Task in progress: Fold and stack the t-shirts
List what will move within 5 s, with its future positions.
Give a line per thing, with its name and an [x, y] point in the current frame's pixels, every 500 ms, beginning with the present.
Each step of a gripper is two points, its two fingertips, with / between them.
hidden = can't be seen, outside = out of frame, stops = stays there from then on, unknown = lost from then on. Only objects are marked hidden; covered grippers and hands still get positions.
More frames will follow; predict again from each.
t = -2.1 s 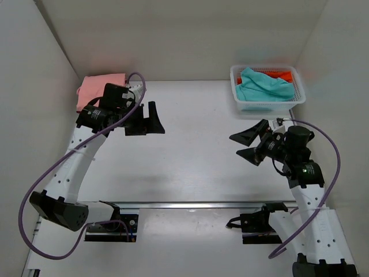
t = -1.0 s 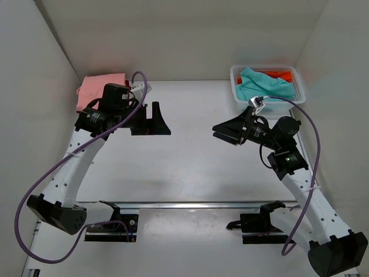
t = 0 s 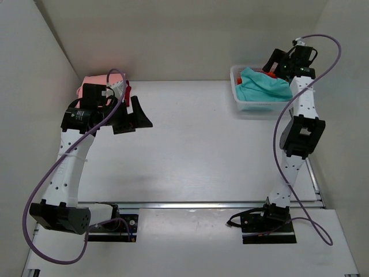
teal t-shirt: [263, 87] [263, 87] [261, 88] [245, 92] [214, 113] [198, 141] [198, 142] [199, 142] [190, 139] [175, 136] [182, 138]
robot's left gripper: [137, 129]/[152, 124] [133, 131]/[148, 125] [140, 128]/[140, 128] [136, 120]/[140, 119] [125, 105]/[133, 104] [138, 153]/[149, 149] [153, 146]/[164, 140] [160, 142]/[170, 137] [168, 129]/[168, 129] [132, 104]/[132, 104] [126, 125]/[134, 118]
robot's right gripper: [263, 69]/[280, 75] [263, 92]/[280, 99] [277, 88]/[278, 89] [285, 23]/[287, 23] [208, 77]/[210, 77] [213, 116]/[225, 117] [215, 149]/[226, 148] [198, 166]/[212, 162] [203, 153]/[204, 152] [238, 115]/[239, 115] [234, 110]/[248, 113]

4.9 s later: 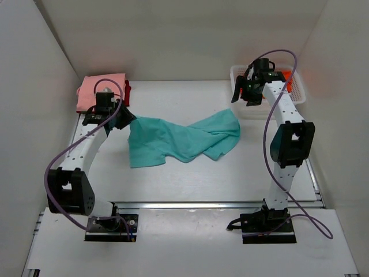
teal t-shirt: [182, 138] [182, 138] [182, 138] [171, 122] [166, 102] [176, 122] [178, 127] [176, 120] [183, 143] [185, 147] [186, 144]
robot's left gripper: [131, 121]/[135, 117] [127, 159]/[137, 152] [134, 162]/[134, 161] [130, 126]/[130, 126] [102, 50]/[102, 50] [93, 40]/[93, 40] [118, 59]/[118, 59] [119, 92]/[119, 92] [137, 182]/[137, 182] [137, 162]/[137, 162] [140, 139]/[140, 139]
robot's right gripper: [232, 102]/[246, 105] [218, 151]/[230, 151] [208, 154]/[220, 156] [217, 135]/[218, 135] [232, 90]/[234, 90] [259, 73]/[260, 73] [234, 72]/[235, 72] [237, 101]/[239, 101] [237, 171]/[238, 171] [244, 180]/[246, 181] [245, 175]/[246, 176]

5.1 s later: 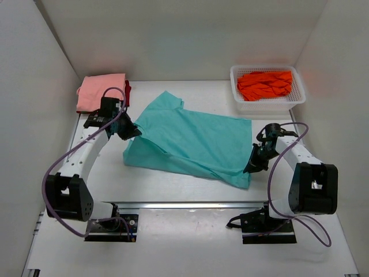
teal t-shirt: [186, 143] [186, 143] [186, 143] [186, 143] [186, 144] [188, 149] [188, 147] [180, 129] [173, 77] [184, 120] [183, 141]
robot's left gripper: [140, 133]/[140, 133] [145, 130]/[145, 130] [148, 130]/[148, 130] [146, 131]/[146, 131] [140, 148]/[140, 148] [133, 155]/[133, 155] [133, 145]/[133, 145] [134, 81]/[134, 81] [108, 40]/[108, 40] [138, 139]/[138, 139] [138, 160]/[138, 160]
robot's right gripper: [245, 172]/[246, 172] [242, 161]/[249, 166] [237, 164]/[243, 167] [241, 171]/[243, 171] [241, 189]/[243, 190] [242, 198]/[243, 199] [245, 190]/[246, 191] [238, 126]/[239, 127] [250, 75]/[251, 76] [241, 140]/[242, 141] [244, 171]/[245, 172]

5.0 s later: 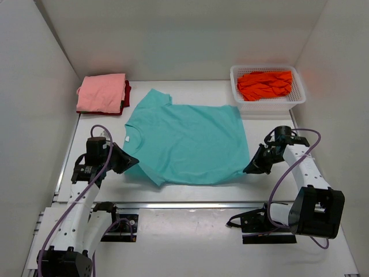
teal t-shirt: [183, 141] [182, 137] [182, 135] [182, 135] [182, 135] [181, 137] [180, 145] [180, 151] [180, 157] stops
robot's left gripper: [138, 160]/[138, 160] [131, 139]/[131, 139] [137, 127]/[137, 127] [138, 127]/[138, 127] [127, 131]/[138, 119] [142, 156]/[149, 149] [135, 174]/[142, 168] [128, 186]/[137, 178] [130, 132]/[142, 122] [132, 108]/[143, 104] [132, 120]/[142, 117]
robot's right gripper: [244, 171]/[245, 172] [244, 174]/[245, 175] [245, 159]/[246, 160] [243, 142]/[247, 148] [243, 138]/[248, 143] [222, 152]/[227, 154] [223, 168]/[229, 171] [228, 185]/[234, 187] [230, 137]/[246, 144] [231, 125]/[245, 131] [232, 128]/[246, 134]

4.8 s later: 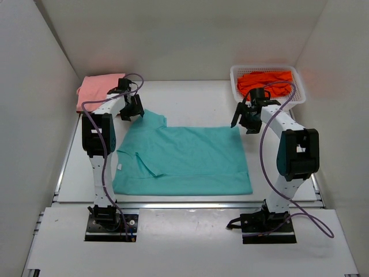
teal t-shirt: [180, 158] [180, 158] [180, 158] [180, 158] [180, 159] [180, 165] [181, 169] [181, 170] [182, 168] [184, 163] [182, 156]
robot's left gripper: [131, 120]/[142, 117] [137, 121]/[144, 119] [145, 124]/[145, 124] [141, 126]/[141, 126] [135, 124]/[135, 124] [132, 142]/[132, 142] [131, 158]/[131, 158] [127, 164]/[130, 163] [128, 165]/[138, 158] [141, 165]/[151, 159] [167, 113]/[175, 110]
robot's right gripper: [232, 127]/[247, 132] [232, 130]/[247, 136] [234, 127]/[244, 131] [238, 128]/[239, 128] [237, 127]/[239, 127] [238, 136]/[239, 137] [243, 151]/[244, 151] [243, 159]/[247, 161] [236, 148]/[242, 149] [223, 152]/[229, 153] [208, 180]/[215, 181]

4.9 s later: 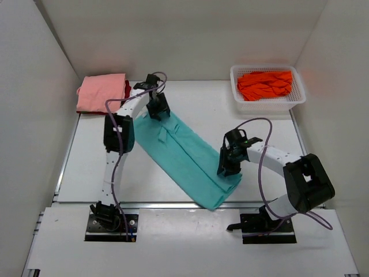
teal t-shirt: [184, 157] [177, 153] [175, 150] stops
robot's left gripper: [160, 120]/[169, 116] [174, 112]/[183, 109] [175, 97]/[181, 92] [170, 91]/[175, 87] [150, 126]/[156, 121] [149, 127]/[156, 122] [147, 134]/[154, 129] [147, 139]/[154, 134] [147, 139]/[154, 133] [148, 143]/[156, 137] [157, 123]/[164, 119]
robot's right gripper: [218, 173]/[225, 174] [187, 189]/[193, 189] [187, 182]/[193, 181] [190, 153]/[195, 153] [184, 118]/[192, 120] [181, 116]/[188, 118] [181, 114]/[182, 115] [169, 118]/[170, 118] [161, 112]/[163, 112] [179, 125]/[183, 125] [188, 175]/[192, 173]

